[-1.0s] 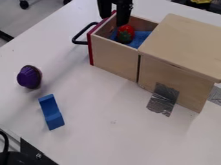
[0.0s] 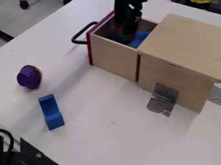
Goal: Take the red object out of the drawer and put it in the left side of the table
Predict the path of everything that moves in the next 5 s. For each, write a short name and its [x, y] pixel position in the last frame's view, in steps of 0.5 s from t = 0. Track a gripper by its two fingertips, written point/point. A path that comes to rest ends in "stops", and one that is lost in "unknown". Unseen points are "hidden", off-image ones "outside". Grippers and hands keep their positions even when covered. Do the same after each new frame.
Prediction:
red toy strawberry: [125, 34] [125, 34] [126, 35] [126, 35] [126, 35] [119, 25] [112, 28] [98, 37] [86, 47] [71, 65] [60, 92]
black robot gripper: [130, 34]/[119, 23] [130, 39]/[117, 27] [133, 41]/[119, 29] [132, 42]/[120, 30] [132, 43]/[122, 31] [125, 34]/[116, 22] [117, 38]/[108, 25] [102, 47]/[95, 33] [91, 58]/[84, 43] [75, 77]/[69, 61] [62, 106]/[59, 88]

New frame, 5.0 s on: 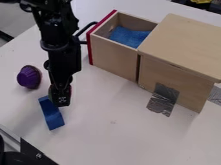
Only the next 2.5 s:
red toy strawberry: [60, 92] [63, 88] [66, 84] [69, 80] [78, 80] [83, 82]
black robot gripper: [62, 106]/[59, 88] [65, 101]/[61, 84] [69, 95]/[64, 80] [73, 91]/[68, 77] [82, 90]/[76, 76] [85, 92]/[80, 79]

